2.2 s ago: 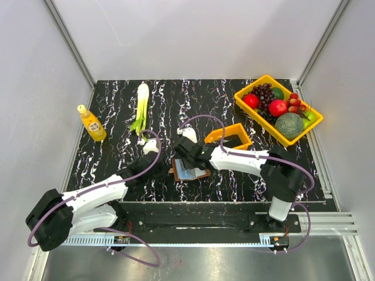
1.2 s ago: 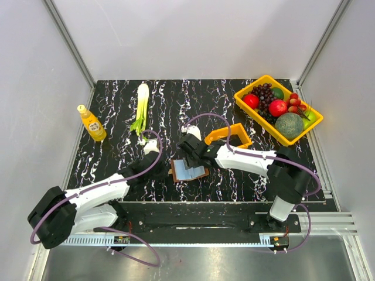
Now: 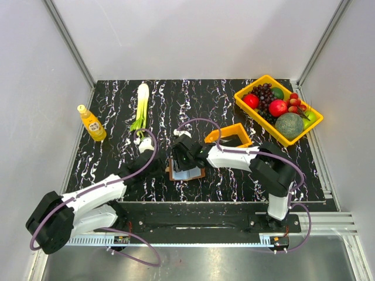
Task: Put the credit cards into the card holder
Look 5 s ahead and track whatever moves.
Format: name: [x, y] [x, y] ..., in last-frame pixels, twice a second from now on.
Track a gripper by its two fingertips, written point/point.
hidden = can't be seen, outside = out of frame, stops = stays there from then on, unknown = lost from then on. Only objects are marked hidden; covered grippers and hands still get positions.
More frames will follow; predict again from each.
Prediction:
small orange bin: [229, 139] [228, 139] [228, 139] [228, 139] [228, 140] [227, 142] [228, 143] [225, 145] stops
black credit card: [231, 142] [230, 141] [230, 141] [230, 141] hidden hidden [226, 146] [224, 147] stops
left gripper: [166, 172]/[166, 168] [164, 173]/[164, 166] [172, 175]/[172, 168] [180, 177]/[180, 170] [186, 176]/[185, 169] [190, 173]/[188, 167] [191, 173]/[189, 166] [193, 171]/[191, 165] stops
right gripper: [175, 169]/[182, 171] [173, 167]/[179, 169] [177, 166]/[183, 167] [181, 164]/[187, 165] [189, 156]/[195, 158] [202, 145]/[208, 148] [213, 144]/[221, 146] [217, 144]/[225, 145] [216, 141]/[224, 141] [217, 142]/[224, 143] [215, 143]/[221, 143]

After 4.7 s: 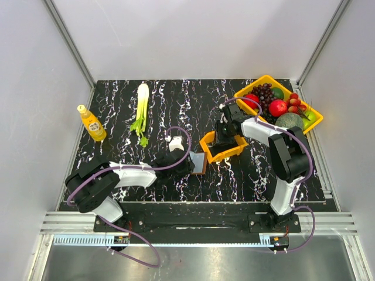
black credit card: [223, 147] [221, 146] [221, 145] [220, 145] hidden hidden hidden [192, 166] [190, 165] stops
left gripper: [194, 169]/[192, 163] [195, 169]/[193, 163] [195, 169]/[193, 163] [195, 169]/[193, 163] [192, 170]/[190, 164] [189, 171]/[188, 165] [186, 172]/[186, 165] [184, 172]/[183, 166] [179, 170]/[179, 164] [176, 163]/[178, 157] [176, 159]/[182, 157]
right gripper: [216, 143]/[223, 144] [215, 142]/[220, 143] [214, 143]/[219, 144] [214, 144]/[217, 145] [211, 147]/[214, 148] [207, 151]/[210, 152] [203, 155]/[205, 157] [197, 159]/[199, 161] [193, 161]/[195, 163] stops

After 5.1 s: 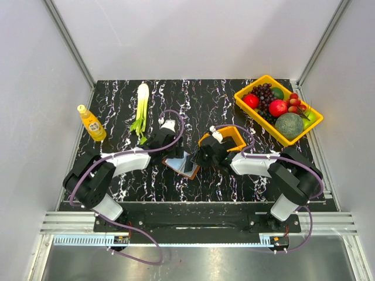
brown card holder with blue sleeves: [182, 163] [182, 162] [183, 162] [181, 166] [179, 171] [178, 171] [177, 170] [177, 170] [177, 169] stops
black credit card: [189, 164] [189, 164] [189, 164] [187, 166] [185, 169] [183, 169] [182, 169] [182, 169] [182, 168] [182, 168] [183, 165]
left gripper: [176, 158]/[183, 157] [173, 156]/[179, 152] [173, 158]/[179, 153] [169, 165]/[175, 160] [165, 173]/[171, 167] [165, 173]/[171, 167] [165, 173]/[171, 166] [164, 172]/[170, 166] [165, 171]/[170, 164] [165, 168]/[171, 161] [166, 168]/[172, 161]
right gripper: [192, 160]/[193, 162] [192, 159]/[193, 162] [191, 159]/[193, 162] [189, 161]/[191, 163] [186, 163]/[188, 166] [184, 164]/[185, 166] [183, 165]/[185, 167] [184, 165]/[186, 167] [184, 164]/[186, 166] [184, 164]/[185, 167] [185, 159]/[187, 161]

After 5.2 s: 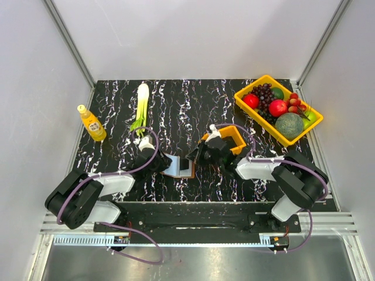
left gripper: [166, 167]/[172, 160] [168, 167]/[173, 160] [159, 167]/[162, 159] [162, 168]/[167, 160] [162, 174]/[166, 169] stops
right gripper: [186, 156]/[187, 159] [183, 159]/[185, 162] [181, 160]/[183, 162] [181, 160]/[183, 162] [181, 159]/[183, 162] [182, 160]/[183, 162] [180, 159]/[182, 162] stops

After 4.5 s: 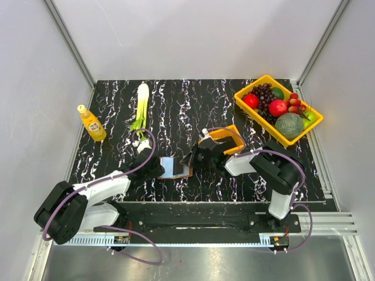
black credit card: [178, 166] [177, 166] [177, 167] [176, 167] [173, 167] stops
right gripper: [180, 162]/[182, 164] [179, 162]/[180, 164] [179, 163]/[181, 166] [178, 164]/[180, 167] [175, 164]/[177, 166] [173, 164]/[175, 167] [174, 165]/[177, 168] [174, 166]/[178, 169] [174, 167]/[179, 170] stops

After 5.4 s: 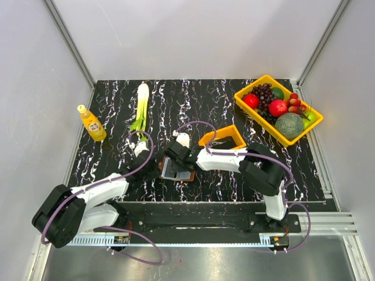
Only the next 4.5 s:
right gripper: [171, 170]/[177, 172] [172, 170]/[178, 172] [173, 171]/[179, 173] [173, 171]/[178, 173] [172, 171]/[177, 173] [172, 169]/[175, 173] [185, 158]/[190, 162] [212, 137]/[219, 141] [216, 139]/[223, 142] [214, 142]/[220, 143]

